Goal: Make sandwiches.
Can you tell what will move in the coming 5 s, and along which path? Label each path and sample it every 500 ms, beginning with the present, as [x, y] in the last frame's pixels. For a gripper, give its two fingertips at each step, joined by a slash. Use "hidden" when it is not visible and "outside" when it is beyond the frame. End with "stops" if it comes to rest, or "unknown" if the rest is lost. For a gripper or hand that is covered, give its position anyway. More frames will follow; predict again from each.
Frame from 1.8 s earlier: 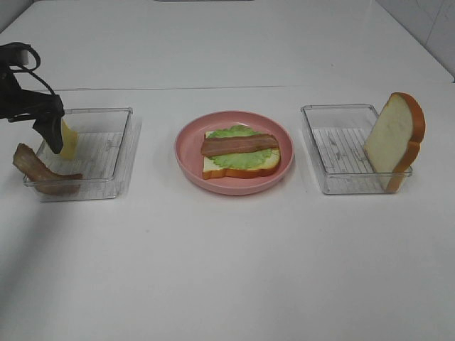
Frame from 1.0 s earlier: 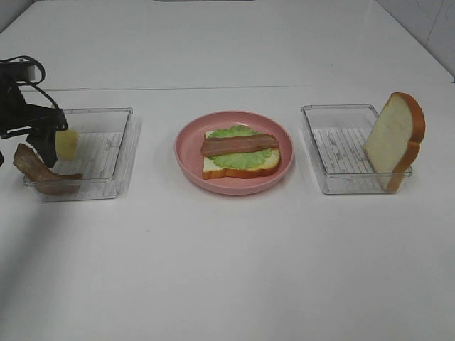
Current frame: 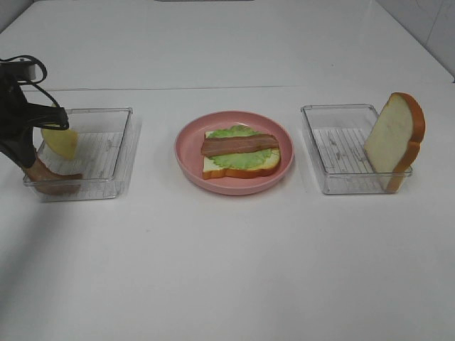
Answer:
bacon strip: [45, 174] [98, 120] [150, 66] [205, 76] [261, 129] [264, 139] [253, 140] [243, 140] stops
left gripper: [30, 168]/[25, 168] [83, 112]/[79, 112] [137, 56]/[133, 57] [196, 67]/[192, 67] [258, 121]/[255, 120] [259, 130]/[253, 129] [245, 129]/[234, 127] [236, 128]/[209, 123] [242, 104]/[185, 91] [193, 59]/[134, 50] [150, 85]/[91, 78]

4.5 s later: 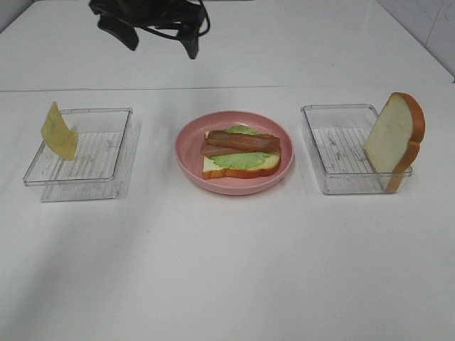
yellow cheese slice: [60, 134] [60, 134] [60, 134] [60, 134] [60, 134] [59, 134] [59, 134] [55, 121] [64, 82] [139, 56] [239, 85]
left gripper: [193, 59]/[134, 50] [150, 85]/[91, 78] [107, 111]/[47, 105] [71, 133]/[15, 128] [66, 135]/[28, 132] [60, 134]/[34, 132] [53, 133]/[41, 132] [45, 121]/[40, 119] [53, 82]/[48, 80] [130, 58]/[126, 56] [233, 90]/[229, 88]

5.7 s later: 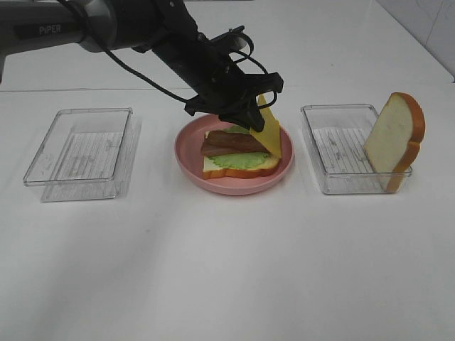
yellow cheese slice: [266, 128] [241, 140] [235, 144] stops
left gripper: [260, 131]/[256, 130] [229, 143]/[225, 141] [230, 137]/[199, 133] [199, 98]/[139, 89] [92, 77]/[28, 72] outside outside outside outside outside outside

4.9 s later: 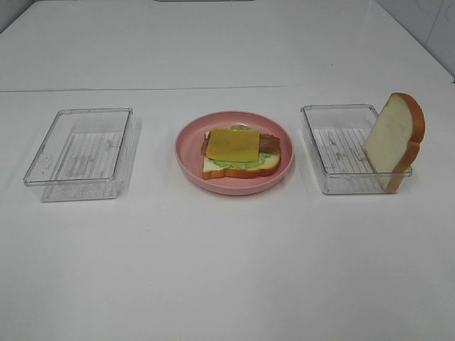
white bread slice: [395, 141] [395, 141] [395, 141] [395, 141] [395, 141] [395, 141] [395, 142] [391, 105] [336, 68] [268, 82] [234, 115]
right gripper: outside outside outside [391, 87]/[454, 93] [382, 115]/[445, 123] [383, 133]/[426, 137] [391, 137]/[413, 138] [388, 100]/[405, 103] [336, 61]/[351, 69] [269, 74]/[284, 85] [236, 107]/[250, 118]

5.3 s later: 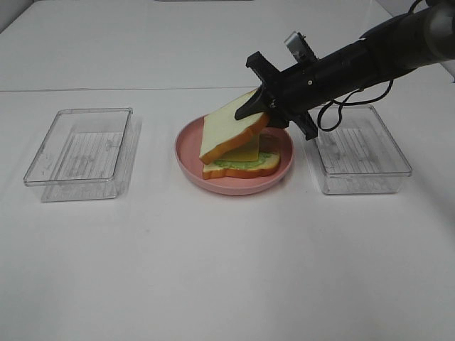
white bread slice: [234, 126] [239, 131] [244, 137] [247, 141] stops
right gripper: [236, 118]/[250, 129] [244, 115]/[269, 129] [252, 113]/[287, 129] [275, 101]/[325, 115] [334, 87]/[401, 94] [402, 112]/[454, 119] [433, 148]/[454, 156] outside outside outside outside

